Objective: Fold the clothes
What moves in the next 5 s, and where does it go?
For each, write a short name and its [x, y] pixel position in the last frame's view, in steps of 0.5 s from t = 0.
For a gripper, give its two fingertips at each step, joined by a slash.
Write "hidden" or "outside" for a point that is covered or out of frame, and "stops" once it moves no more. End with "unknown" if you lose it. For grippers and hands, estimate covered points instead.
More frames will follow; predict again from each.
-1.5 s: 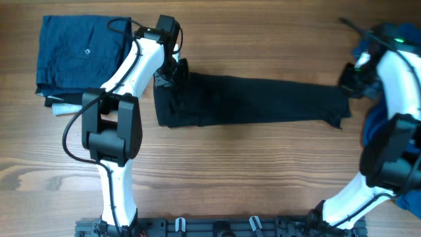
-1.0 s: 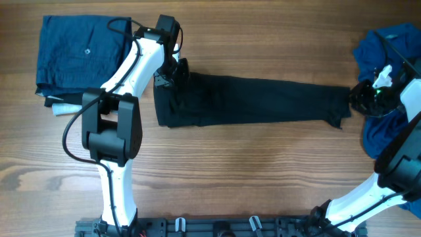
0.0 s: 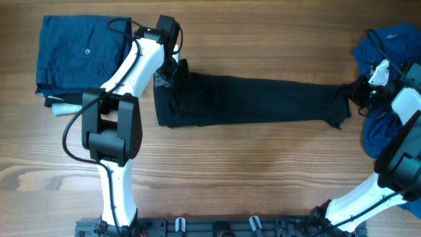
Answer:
robot's left gripper: [178, 88]/[184, 87] [175, 88]/[182, 87] [175, 88]/[182, 86] [175, 88]/[182, 86] [179, 73]/[182, 72] [174, 76]/[179, 76] [183, 99]/[183, 99] [172, 113]/[175, 113] [186, 81]/[191, 81] [213, 105]/[215, 105] [218, 111]/[221, 111]
robot's right gripper: [344, 88]/[344, 88] [338, 88]/[345, 94] [326, 109]/[327, 109] [330, 112]/[330, 112] [346, 92]/[347, 92] [348, 75]/[372, 95] stops

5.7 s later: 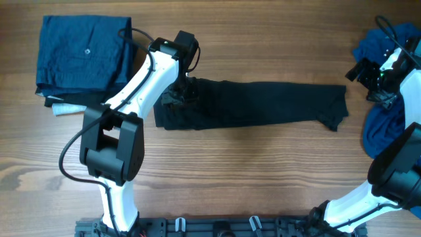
robot's left gripper: [178, 107]/[189, 106] [179, 108]/[181, 108] [175, 103]/[175, 103] [171, 73]/[186, 69] [98, 50]/[128, 31] stops
robot's right gripper: [348, 75]/[372, 94] [348, 75]/[372, 94] [348, 75]/[372, 94] [348, 75]/[372, 94] [328, 59]/[345, 69] [217, 96]/[232, 81] [205, 116]/[213, 100] [206, 120]/[213, 106] [205, 117]/[209, 109] [209, 115]/[209, 115] [218, 106]/[218, 106]

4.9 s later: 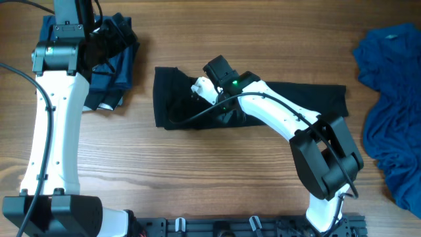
robot's right gripper: [217, 108]/[217, 108] [208, 109]/[222, 91] [192, 88]/[192, 88] [174, 114]/[174, 114] [171, 104]/[172, 103] [303, 63]/[322, 65] [336, 91]/[353, 98] [327, 97]/[344, 102] [327, 96]/[343, 101] [333, 97]/[352, 103] [330, 95]/[347, 101]

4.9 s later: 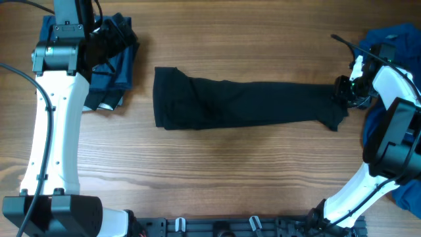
black garment: [242, 103] [242, 103] [242, 103] [241, 101] [218, 101] [217, 102] [215, 102] [215, 102] [215, 102] [255, 95] [261, 91]
robot's right gripper: [331, 96]/[347, 101] [331, 95]/[346, 100] [333, 96]/[334, 96] [320, 82]/[321, 82] [260, 83]/[261, 83] [240, 87]/[244, 87] [243, 81]/[245, 81] [275, 88]/[292, 89] [273, 101]/[273, 101] [323, 90]/[324, 90] [311, 63]/[312, 63]

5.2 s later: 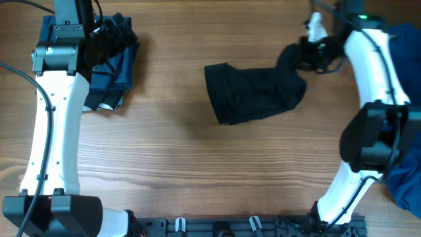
black garment: [254, 90] [236, 93] [219, 95] [213, 99] stops
robot's right gripper: [285, 63]/[285, 63] [232, 74]/[233, 74] [209, 83]/[209, 83] [200, 100]/[204, 98] [197, 112]/[213, 104] [213, 97]/[214, 97] [213, 114]/[213, 114] [193, 85]/[193, 85] [182, 105]/[182, 105] [205, 71]/[206, 71] [238, 94]/[238, 94]

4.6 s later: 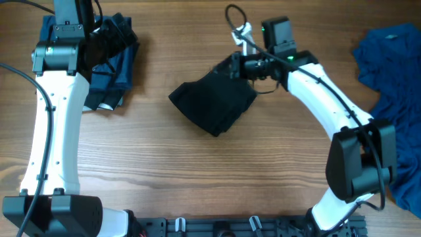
black garment: [213, 99] [213, 99] [213, 99] [213, 99] [213, 99] [213, 99] [213, 99] [213, 99] [215, 99] [215, 97] [199, 84]
robot's left gripper: [97, 51]/[128, 31] [97, 51]/[128, 31] [97, 51]/[128, 31] [97, 45]/[127, 25] [106, 48]/[136, 29] [163, 90]/[194, 84] [170, 86]/[200, 94] [172, 89]/[199, 99] [180, 96]/[197, 103] [189, 102]/[189, 102] [180, 79]/[181, 79]
robot's right gripper: [216, 72]/[217, 72] [241, 99]/[242, 99] [255, 96]/[259, 97] [314, 62]/[340, 78] stops

